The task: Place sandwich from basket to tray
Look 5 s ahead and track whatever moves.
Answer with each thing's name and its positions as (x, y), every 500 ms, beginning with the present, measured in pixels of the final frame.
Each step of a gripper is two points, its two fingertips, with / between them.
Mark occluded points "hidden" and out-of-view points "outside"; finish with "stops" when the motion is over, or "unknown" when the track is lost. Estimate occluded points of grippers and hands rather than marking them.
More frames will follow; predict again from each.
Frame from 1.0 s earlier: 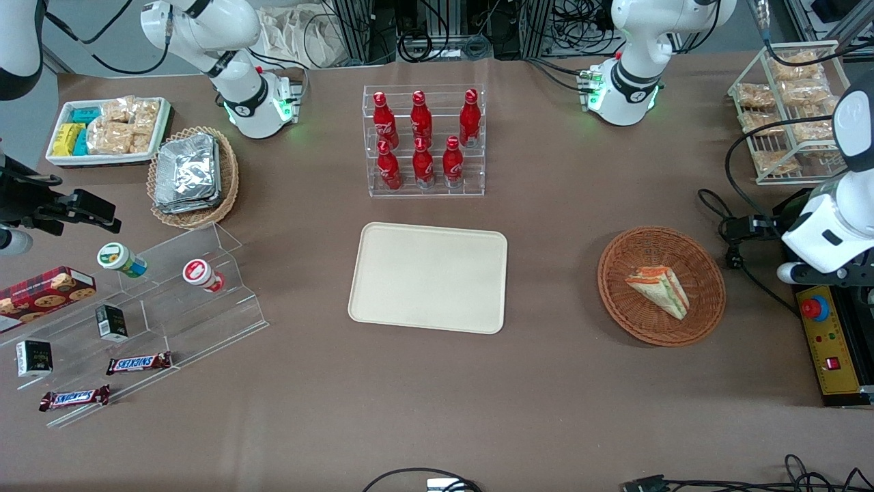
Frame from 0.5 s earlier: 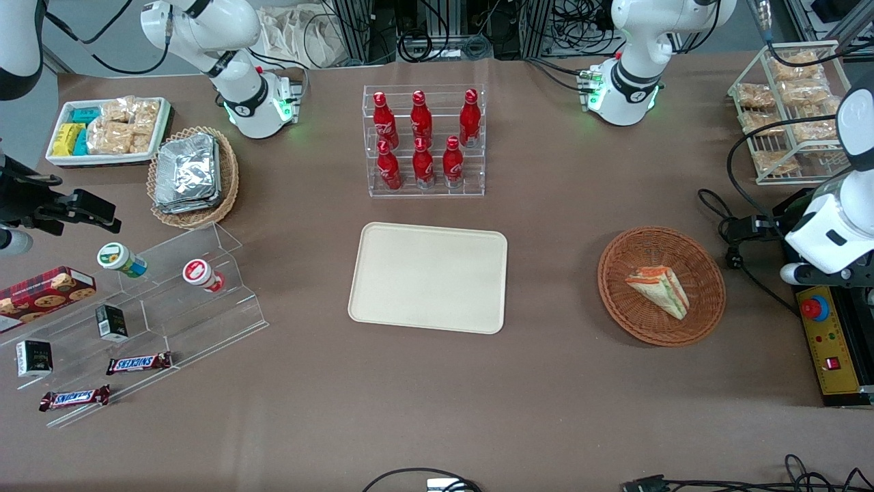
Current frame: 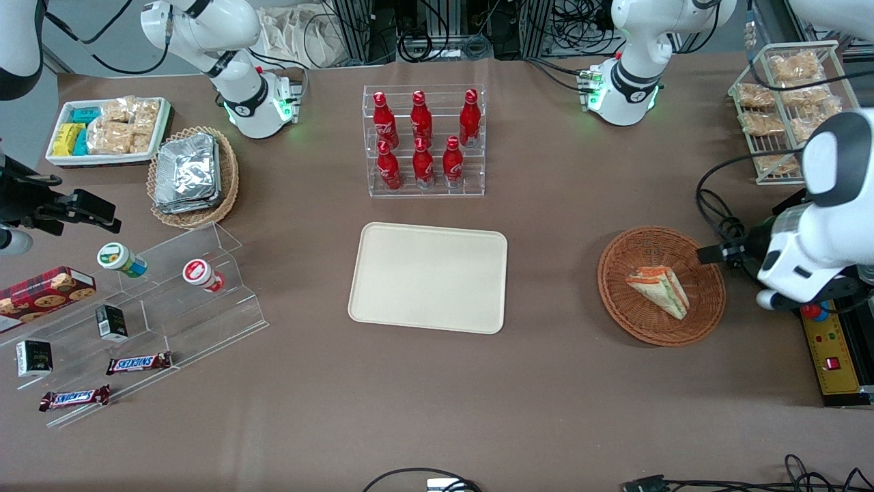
gripper: (700, 256)/(746, 244) (674, 277)/(705, 250) (659, 289)/(680, 256) (655, 294)/(675, 262) (649, 300)/(667, 271) (654, 294)/(663, 283) (685, 283)/(692, 278) (617, 274)/(626, 275) (521, 279)/(528, 280) (493, 281)/(500, 282) (475, 278)/(483, 278)

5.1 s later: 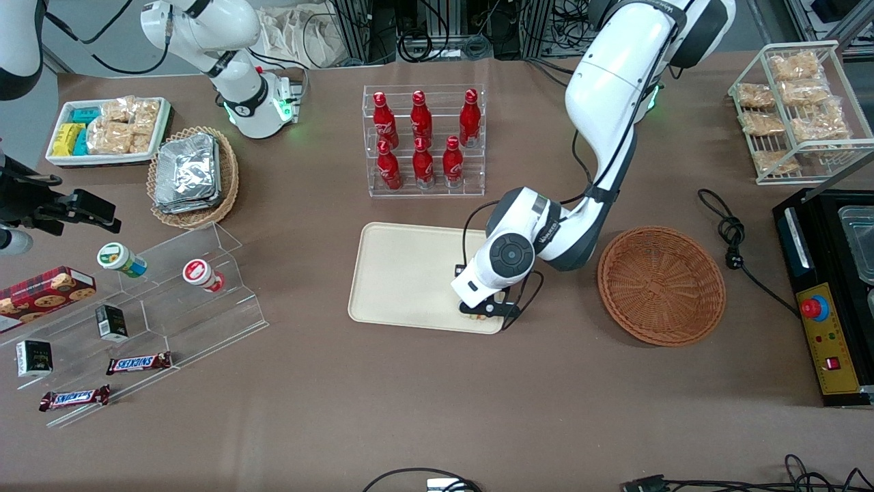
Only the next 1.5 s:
gripper: (473, 278)/(486, 279) (463, 278)/(500, 281) (521, 250)/(563, 255) (654, 244)/(699, 239)

